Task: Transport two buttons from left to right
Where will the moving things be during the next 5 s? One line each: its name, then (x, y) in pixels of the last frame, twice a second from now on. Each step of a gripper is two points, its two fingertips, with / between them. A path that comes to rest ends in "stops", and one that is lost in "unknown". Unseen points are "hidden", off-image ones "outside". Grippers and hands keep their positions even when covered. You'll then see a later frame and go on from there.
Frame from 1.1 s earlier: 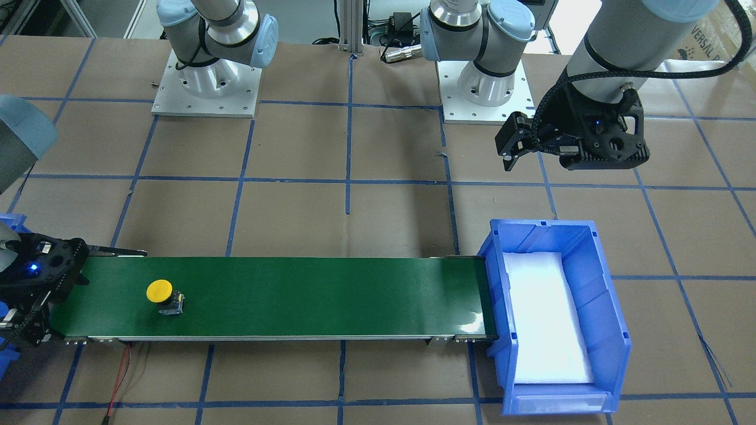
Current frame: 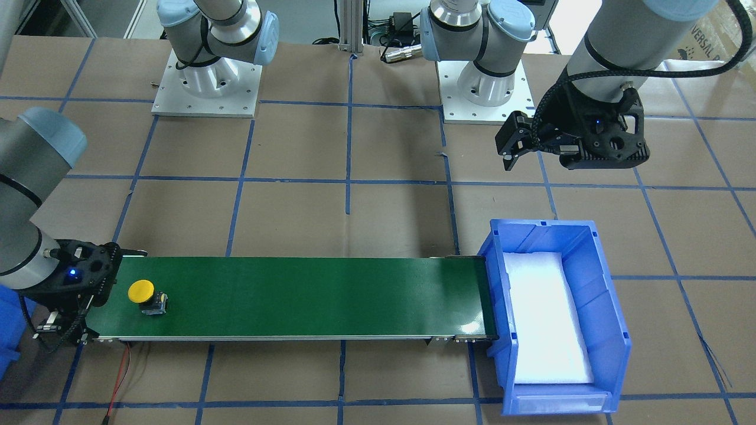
yellow push button: (148, 297) (141, 297) (134, 297) (126, 297) (119, 297) hidden hidden hidden hidden hidden hidden
robot's right gripper: (111, 285)/(92, 334) (124, 282)/(110, 331) (132, 276)/(119, 324) (131, 277)/(119, 323) (124, 291)/(117, 314) (27, 281)/(16, 301) outside outside outside outside outside

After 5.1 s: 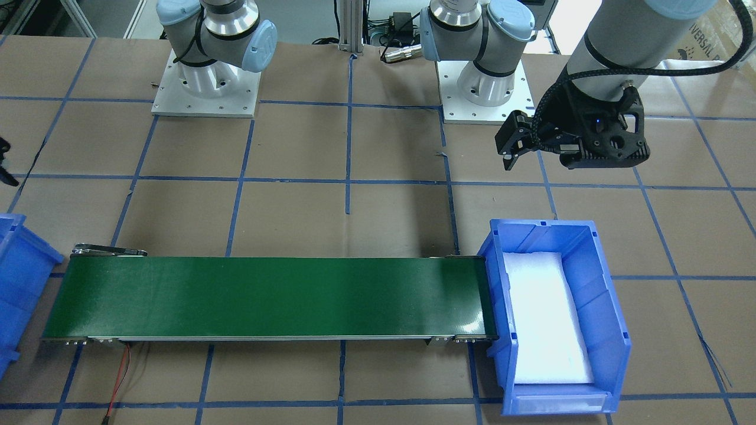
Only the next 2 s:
robot's right gripper: (10, 188)/outside (134, 179)/(72, 210) (175, 187)/(109, 196) (195, 191)/(130, 197) (198, 192)/(133, 198)

